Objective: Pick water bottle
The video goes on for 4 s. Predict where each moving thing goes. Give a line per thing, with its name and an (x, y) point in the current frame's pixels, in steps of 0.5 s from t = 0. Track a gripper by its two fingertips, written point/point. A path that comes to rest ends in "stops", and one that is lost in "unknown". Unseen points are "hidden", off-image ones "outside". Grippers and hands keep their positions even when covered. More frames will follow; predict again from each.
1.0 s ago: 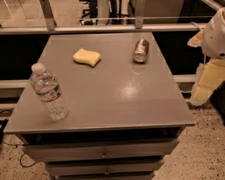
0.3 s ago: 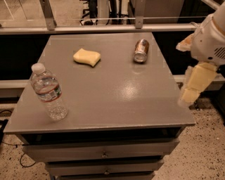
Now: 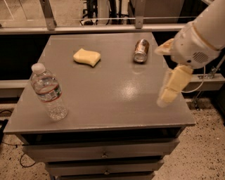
robot gripper: (156, 51)/(161, 105) (122, 54)/(129, 104) (103, 54)/(110, 106) (92, 55)/(98, 107) (86, 57)/(91, 109) (71, 62)/(75, 113) (59, 68)/(61, 115) (51, 74)/(51, 113) (49, 82)/(44, 104)

